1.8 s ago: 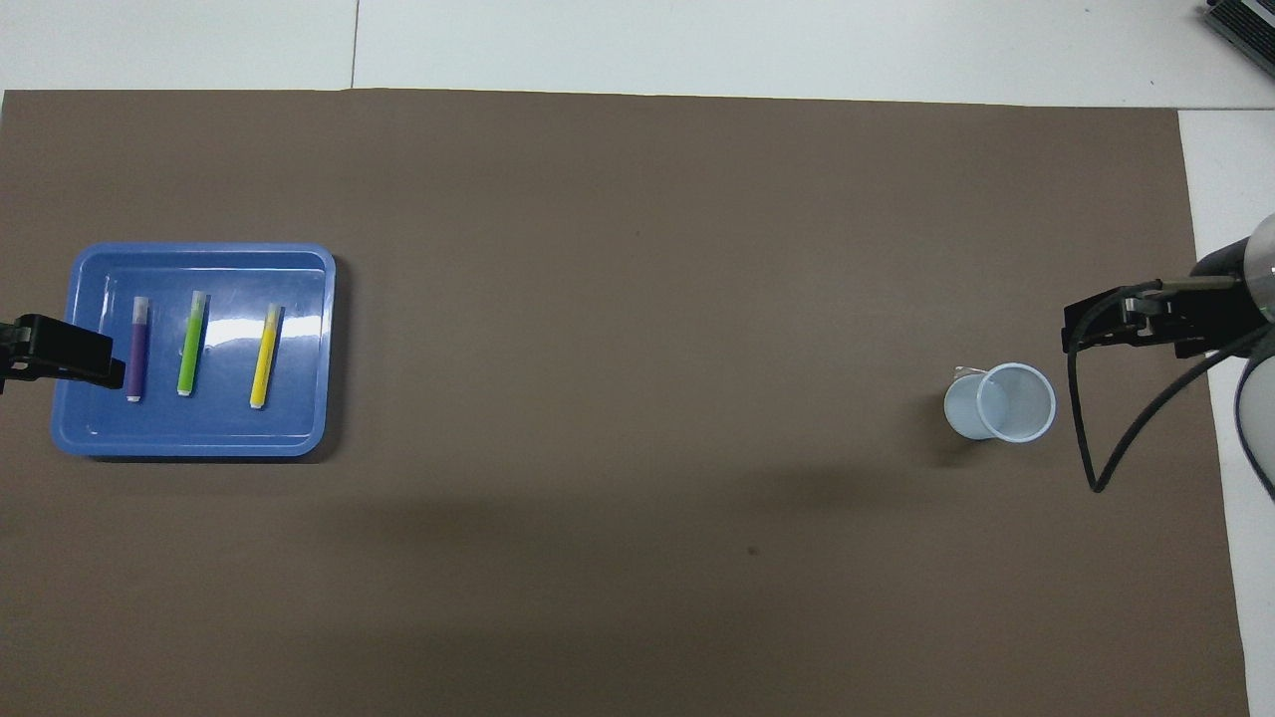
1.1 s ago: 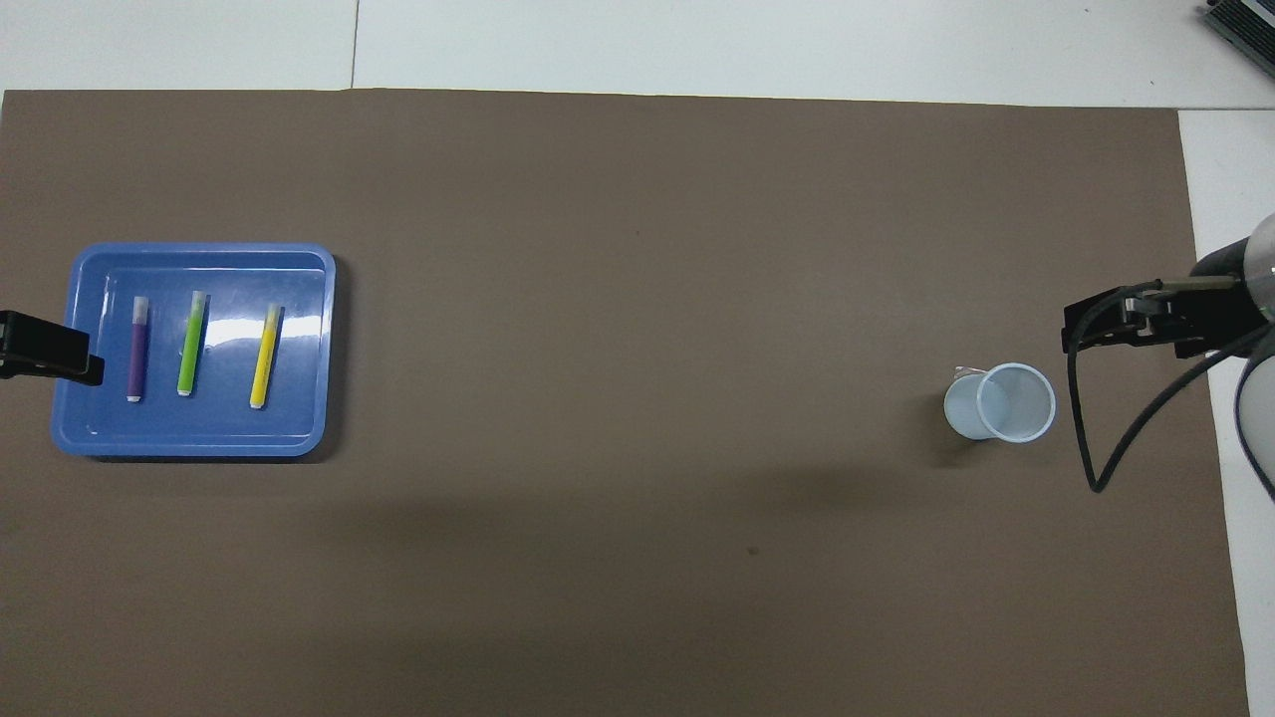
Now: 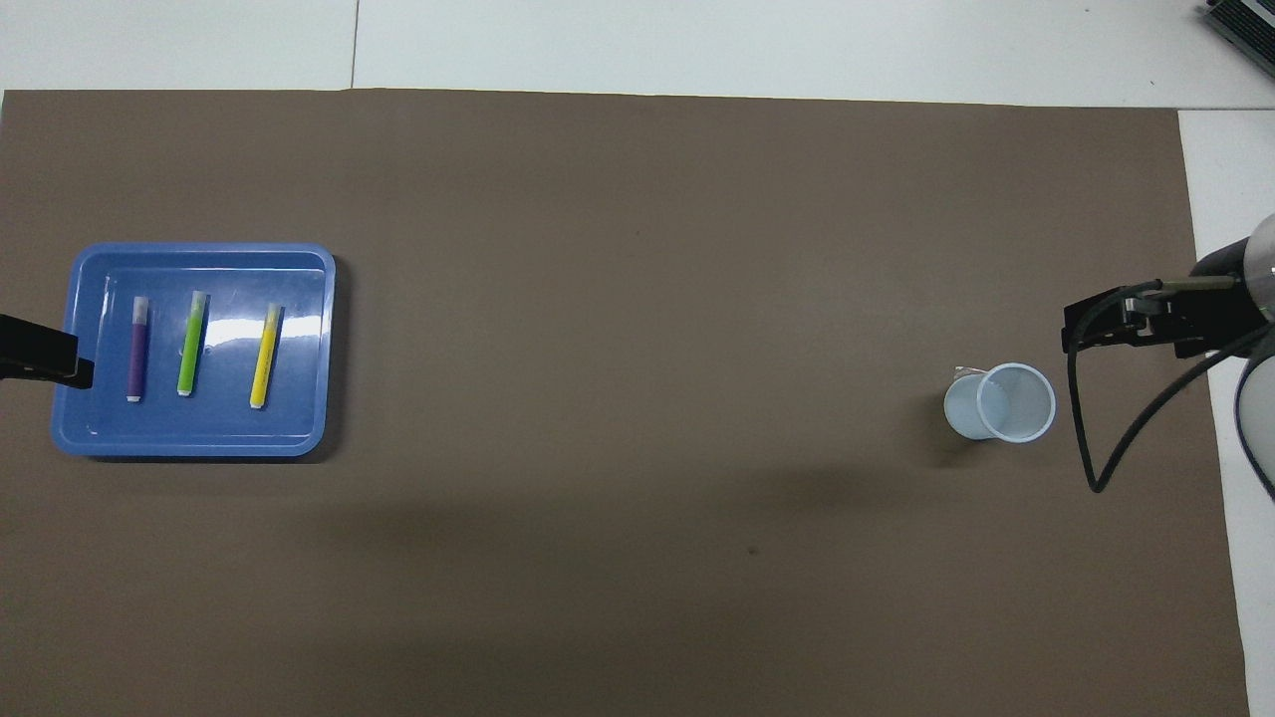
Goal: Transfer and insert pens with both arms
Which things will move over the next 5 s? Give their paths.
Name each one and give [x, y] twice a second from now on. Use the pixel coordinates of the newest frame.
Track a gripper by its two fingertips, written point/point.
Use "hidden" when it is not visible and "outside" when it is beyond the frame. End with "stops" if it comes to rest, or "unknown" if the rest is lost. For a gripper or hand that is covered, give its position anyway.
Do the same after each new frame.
yellow pen: [265, 356] [265, 356] [265, 356] [265, 356] [265, 356] [265, 356] [265, 356] [265, 356] [267, 355] [266, 346] [285, 329]
robot's left gripper: [75, 374]/outside [83, 381]/outside [128, 401]/[24, 411] [179, 399]/[87, 405] [235, 367]/[156, 373] [269, 354]/[203, 358] [286, 346]/[224, 349] [286, 338]/[236, 340] [275, 333]/[263, 334] [276, 327]/[264, 327] [277, 304]/[265, 308]
robot's right gripper: [1184, 342]/[1077, 338] [1184, 342]/[1077, 338] [1184, 342]/[1077, 339] [1178, 346]/[1072, 343] [1165, 352]/[1061, 349] [1116, 349]/[1014, 351] [1101, 354]/[1000, 357] [1069, 356]/[972, 364] [1066, 356]/[969, 365] [1017, 344]/[927, 351] [943, 356]/[863, 359]

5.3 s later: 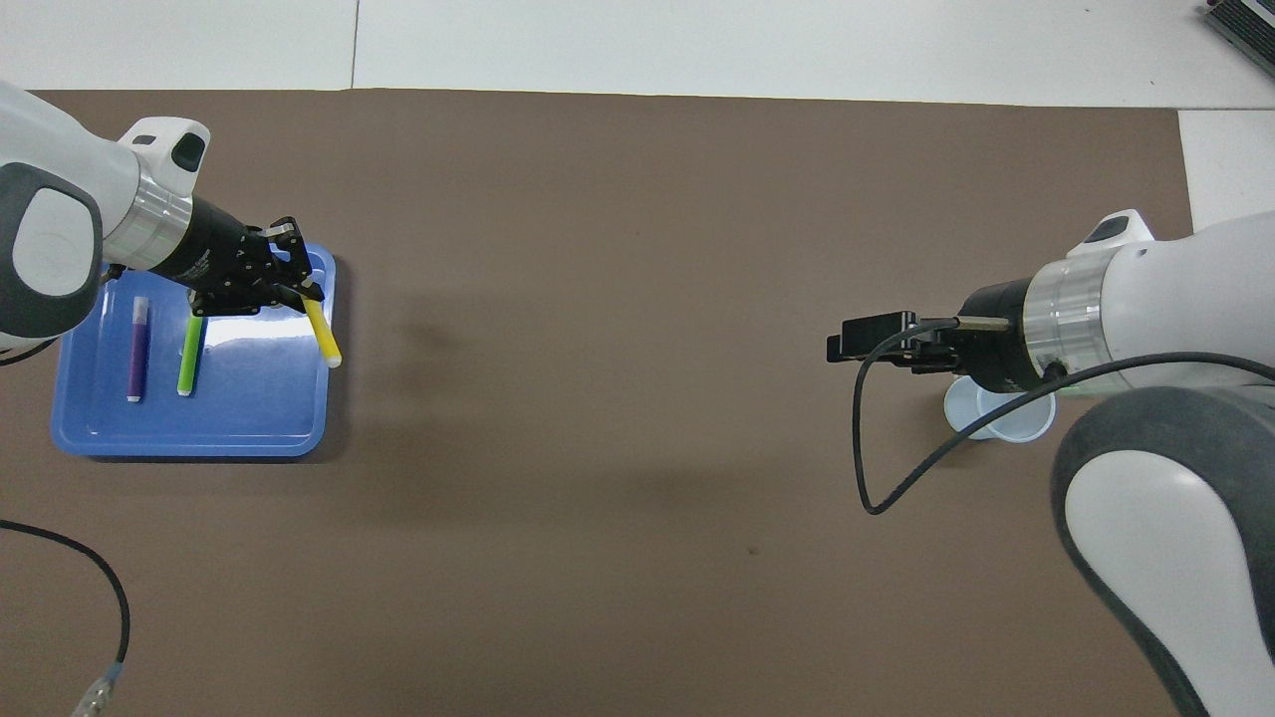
yellow pen: [317, 321] [367, 323] [436, 332] [479, 355] [496, 379] [505, 386] [511, 386] [519, 387] [595, 390] [787, 394] [947, 396]
robot's left gripper: [315, 293]/[304, 302] [370, 307]/[362, 322] [439, 318]/[435, 335] [476, 357]/[472, 373] [494, 381]/[490, 397] [496, 380]/[493, 396] [499, 382]/[496, 398] [504, 382]/[501, 399] [505, 327]/[494, 418] [445, 322]/[422, 411] [334, 363]/[281, 425]
robot's right gripper: [917, 359]/[839, 349] [824, 354]/[750, 320] [704, 378]/[625, 340] [624, 374]/[543, 339] [591, 389]/[508, 359] [578, 387]/[517, 368] [563, 374]/[538, 366] [561, 371]/[545, 367] [669, 368]/[653, 367] [915, 363]/[900, 369] [1033, 349]/[1020, 358]

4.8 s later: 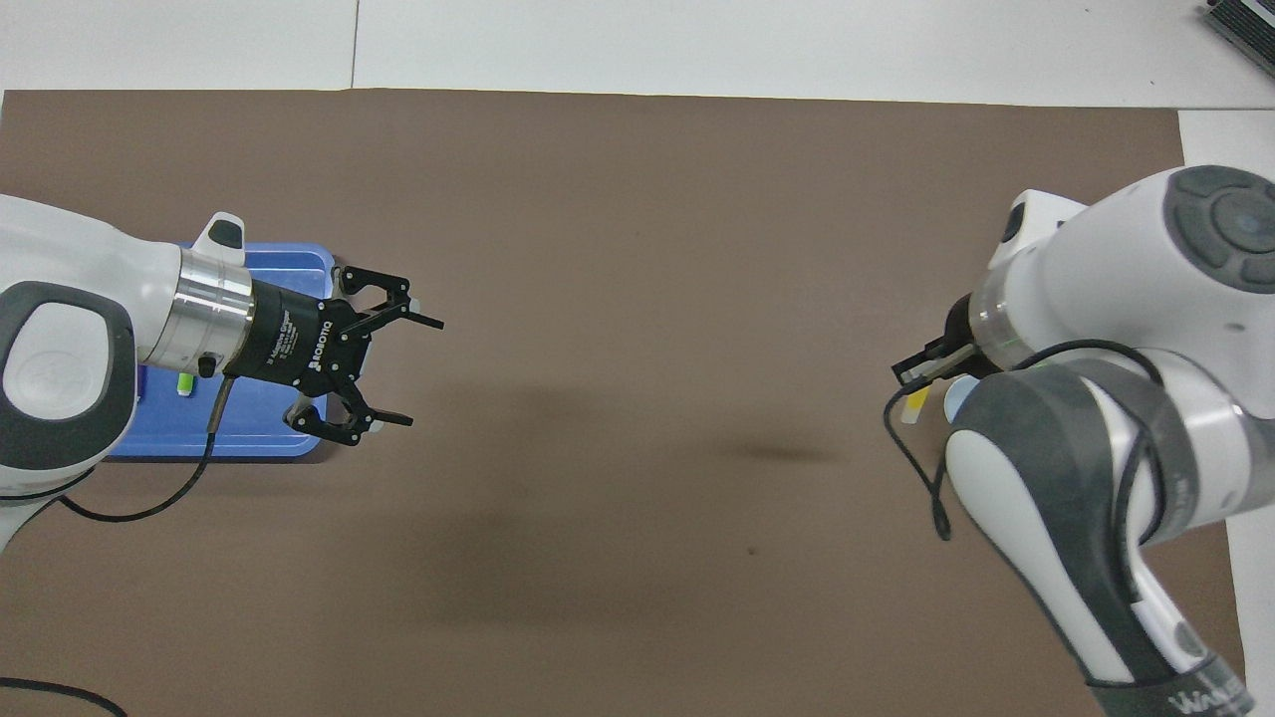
yellow pen: [916, 398] [985, 393] [1012, 393] [1005, 398] [1001, 401] hidden hidden hidden hidden hidden hidden
green pen: [193, 343] [193, 343] [193, 343] [193, 343] [193, 343] [193, 343] [197, 343] [192, 344] [225, 345] [298, 348] [425, 361]
robot's left gripper: [387, 342]/[350, 420] [263, 371]/[196, 405] [211, 362]/[133, 361] [210, 349]/[137, 347] [215, 331]/[146, 328] [228, 325]/[167, 322] [206, 318]/[191, 318] [205, 321]/[193, 321] [223, 310]/[210, 312] [296, 324]/[285, 334] [412, 345]/[405, 360]
robot's right gripper: [1015, 350]/[1001, 359] [1039, 352]/[1027, 362] [1039, 348]/[1011, 370] [1060, 329]/[997, 379] [1002, 331]/[934, 371] [942, 345]/[869, 367] [894, 351]/[821, 359] [845, 350]/[773, 344] [797, 349]/[727, 325] [779, 354]/[710, 327] [775, 349]/[706, 321]

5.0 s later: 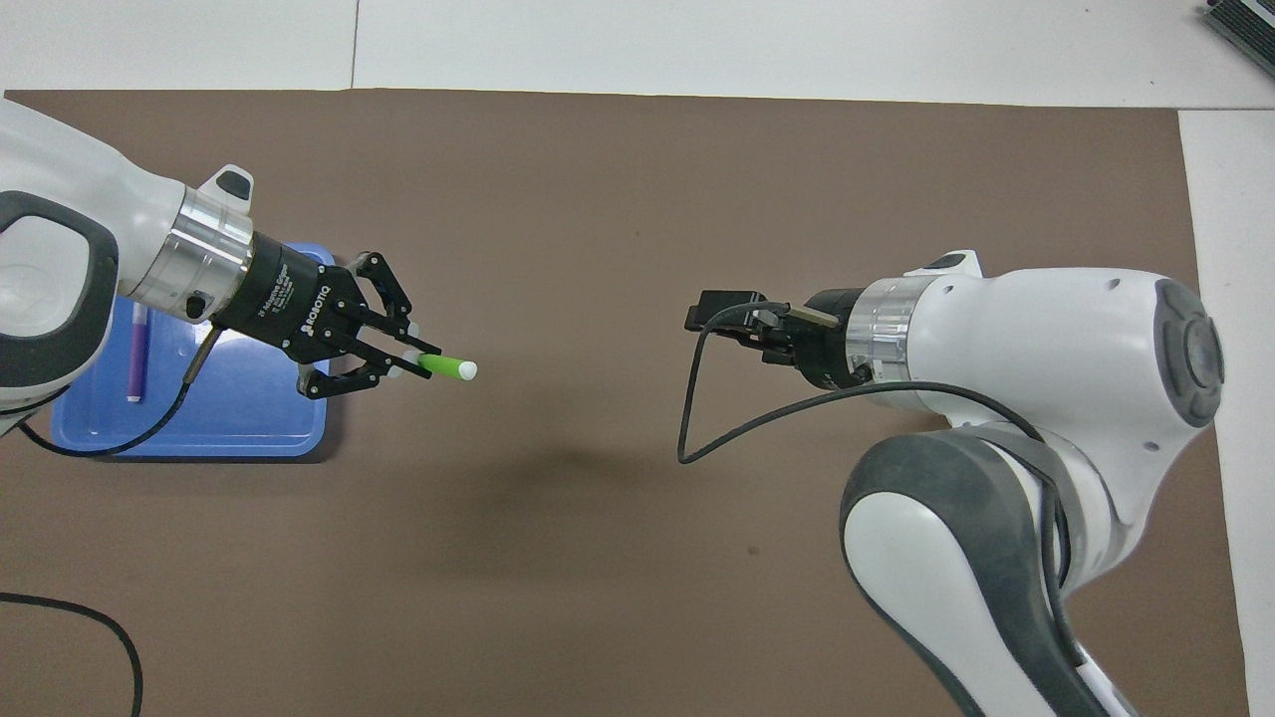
green pen: [434, 363] [485, 359] [511, 363] [523, 369] [527, 376] [534, 378] [558, 372] [716, 373] [920, 381] [1021, 389] [1041, 392]
robot's left gripper: [420, 348]/[413, 363] [473, 359]/[470, 375] [506, 365]/[504, 381] [514, 372]/[513, 387] [517, 377]/[516, 393] [522, 383]/[521, 399] [522, 372]/[521, 400] [485, 324]/[485, 420] [384, 338]/[360, 427] [265, 358]/[214, 421] [181, 370]/[105, 401]
robot's right gripper: [774, 348]/[705, 320] [732, 371]/[653, 342] [656, 398]/[566, 374] [633, 370]/[545, 345] [611, 368]/[547, 350] [586, 358]/[570, 354] [595, 352]/[579, 347] [736, 337]/[721, 337] [952, 346]/[937, 352] [1088, 343]/[1075, 349] [1071, 352]/[1059, 359]

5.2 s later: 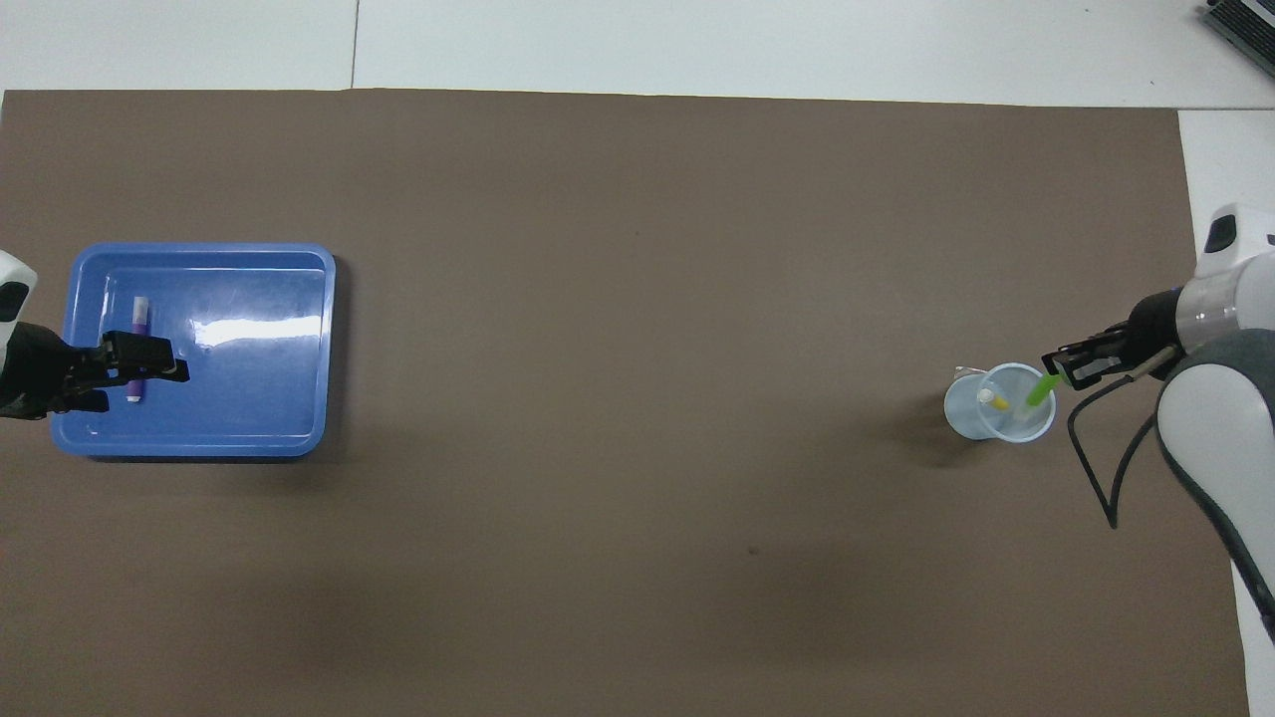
green pen: [1040, 392] [1004, 398] [999, 405] [996, 410] [996, 410] [996, 410] [996, 410] [996, 410] hidden hidden hidden
purple pen: [137, 349] [137, 349] [137, 349] [137, 349] [140, 349] [147, 347] [154, 342] [218, 330] [281, 321] [399, 338] [468, 361]
robot's left gripper: [163, 369]/[84, 391] [169, 349]/[94, 362] [171, 323]/[100, 331] [168, 325]/[98, 331] [168, 325]/[121, 328] [154, 325]/[141, 326] [162, 313]/[149, 316] [226, 307]/[215, 317] [328, 305]/[322, 321] [395, 336]/[391, 353] [478, 366]/[474, 382]
robot's right gripper: [1065, 356]/[1053, 362] [1053, 361]/[1028, 370] [1076, 347]/[1009, 373] [965, 343]/[895, 355] [908, 336]/[837, 336] [873, 324]/[801, 313] [806, 319]/[733, 296] [800, 321]/[731, 289] [762, 334]/[696, 289] [672, 341]/[604, 280] [582, 369]/[511, 314]

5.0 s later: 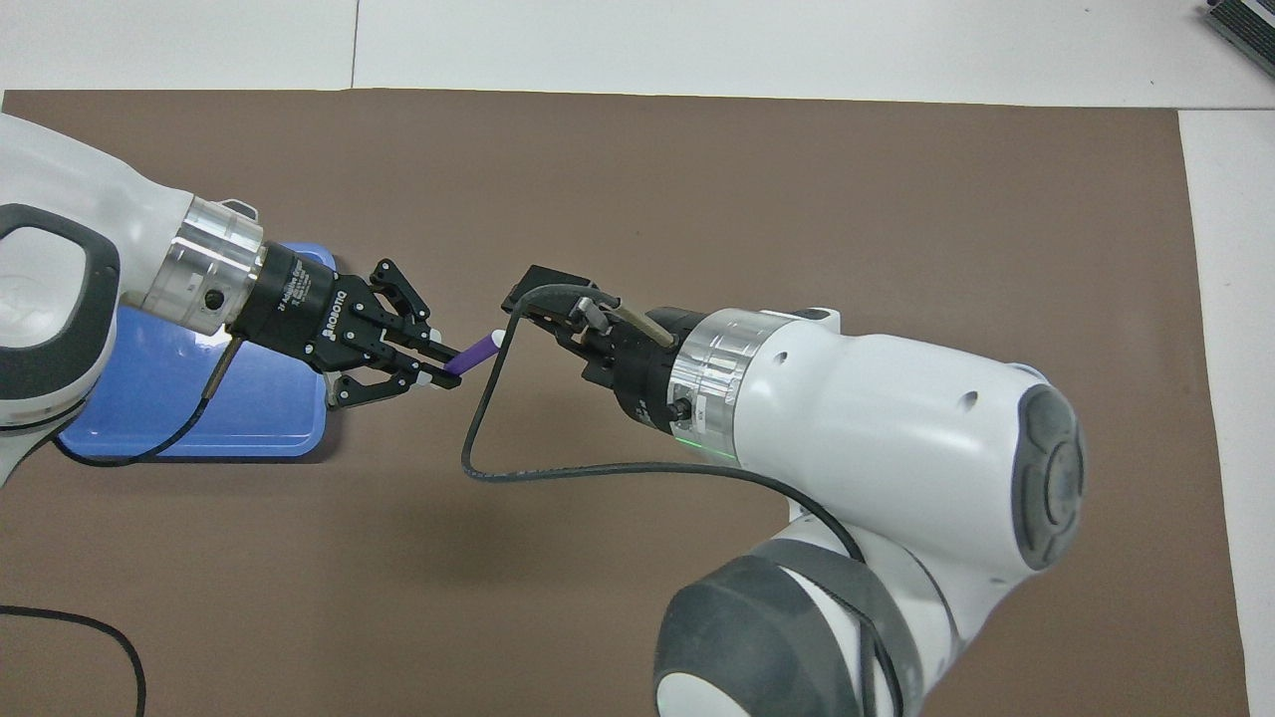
purple pen: [466, 361] [500, 370] [511, 374] [524, 379] [541, 382] [921, 349] [1010, 351] [1013, 378] stops
robot's left gripper: [475, 366]/[471, 381] [491, 374]/[488, 390] [495, 372]/[492, 388] [498, 373]/[496, 390] [485, 331]/[473, 410] [390, 335]/[357, 420] [248, 341]/[178, 397] [146, 311]/[54, 333] [110, 292]/[8, 313] [40, 288]/outside [60, 290]/outside
robot's right gripper: [585, 368]/[514, 312] [591, 372]/[510, 339] [565, 361]/[528, 347] [554, 356]/[537, 350] [664, 346]/[647, 343] [947, 310]/[931, 317] [1032, 315]/[1020, 327] [1028, 353]/[1016, 363] [1060, 335]/[1016, 375] [1149, 330]/[1069, 378] [1127, 341]/[1039, 382]

